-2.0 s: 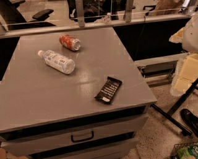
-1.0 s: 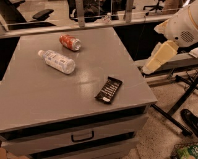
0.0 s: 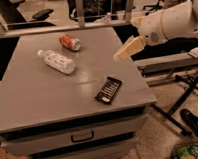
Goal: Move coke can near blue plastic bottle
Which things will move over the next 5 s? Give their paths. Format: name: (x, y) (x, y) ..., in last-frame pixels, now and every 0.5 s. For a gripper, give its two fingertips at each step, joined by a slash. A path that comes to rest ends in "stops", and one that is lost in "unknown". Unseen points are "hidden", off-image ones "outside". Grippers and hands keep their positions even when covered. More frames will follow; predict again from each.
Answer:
red coke can: (70, 43) (70, 43) (70, 43) (70, 43) (70, 43) (70, 43) (70, 43) (70, 43) (70, 43) (72, 42) (74, 42)
robot gripper with yellow fingers: (116, 59)/(131, 21) (107, 58)/(125, 25) (98, 54)/(120, 26) (88, 51)/(110, 26) (78, 48)/(101, 27) (68, 47)/(90, 27) (59, 48)/(81, 29) (58, 49)/(79, 32) (60, 50)/(77, 35) (66, 48)/(78, 37) (71, 47)/(79, 38)

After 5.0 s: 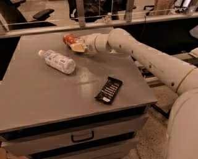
red coke can: (74, 42) (84, 38) (93, 34) (89, 41) (82, 50) (80, 54) (78, 57) (78, 58) (79, 60) stops
robot gripper with yellow fingers: (71, 47)/(79, 38) (82, 44)/(90, 34) (94, 41)/(101, 30) (92, 48)/(96, 35) (87, 56)/(88, 42) (84, 60)/(86, 46) (83, 62)/(84, 49) (82, 63)/(84, 50) (85, 68)/(85, 48) (88, 71)/(87, 46) (88, 71)/(87, 46)

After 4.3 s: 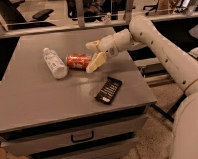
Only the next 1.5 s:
robot gripper with yellow fingers: (88, 71)/(87, 46) (88, 71)/(87, 46) (94, 69)/(96, 43) (100, 67)/(105, 41)

